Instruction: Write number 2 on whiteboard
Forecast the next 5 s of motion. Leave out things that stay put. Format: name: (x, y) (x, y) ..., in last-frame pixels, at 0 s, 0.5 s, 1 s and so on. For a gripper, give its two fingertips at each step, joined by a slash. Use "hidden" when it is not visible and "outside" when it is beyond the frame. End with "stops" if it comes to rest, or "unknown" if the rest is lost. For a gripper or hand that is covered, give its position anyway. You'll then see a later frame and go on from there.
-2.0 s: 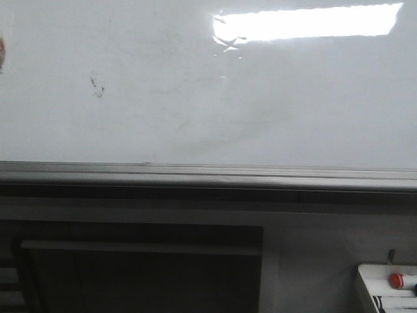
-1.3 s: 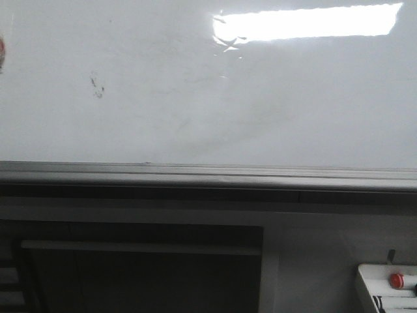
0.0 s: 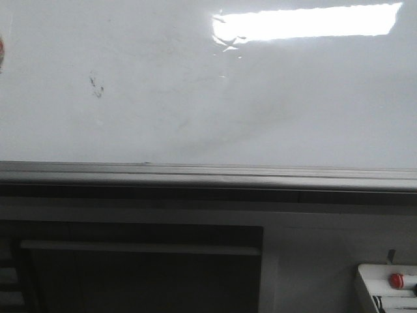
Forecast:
marker with taped red magnet: (1, 50) (1, 50) (1, 50) (1, 50) (1, 49) (3, 44) (12, 30) (64, 31) (114, 26) (129, 16) (128, 11)
left gripper: outside outside outside outside outside outside outside (35, 80)/(23, 40) (85, 88)/(75, 37) (104, 74)/(91, 26) (97, 66)/(84, 20)
right gripper: outside outside outside outside outside outside outside (379, 26)/(379, 5) (241, 11)/(225, 1) outside outside

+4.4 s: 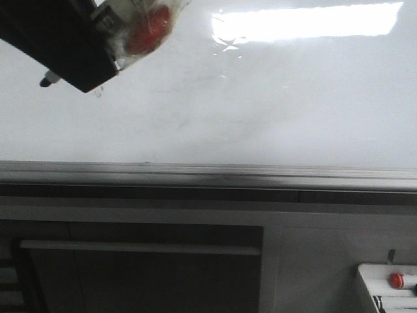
marker with taped red magnet: (129, 17) (128, 12) (128, 7) (157, 11) (306, 52) (359, 49) (277, 8) (242, 13) (254, 17) (247, 49) (264, 61)
left gripper: (106, 76)/(93, 27) (98, 68)/(86, 21) (91, 60)/(79, 14) (85, 53)/(73, 9) outside outside outside outside outside outside outside
right gripper: outside outside outside outside outside outside outside (257, 4)/(271, 13) (265, 3)/(279, 13) (256, 34)/(273, 44) (272, 46)/(290, 56)

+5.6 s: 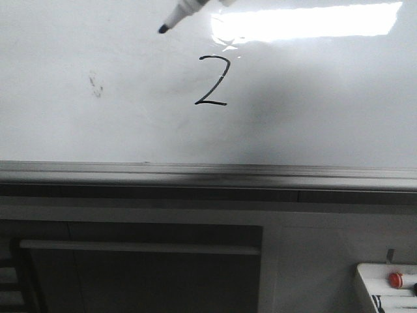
marker with taped red magnet: (195, 3) (134, 5) (144, 6) (154, 6) (137, 7) (77, 8) (21, 17) (8, 32) stops
left gripper: outside (113, 82)/(111, 39) (126, 65)/(126, 27) (138, 48)/(142, 15) (124, 38)/(127, 10) (69, 39)/(67, 15) (13, 52)/(9, 33) (4, 75)/(0, 59) (8, 82)/(0, 64) outside outside

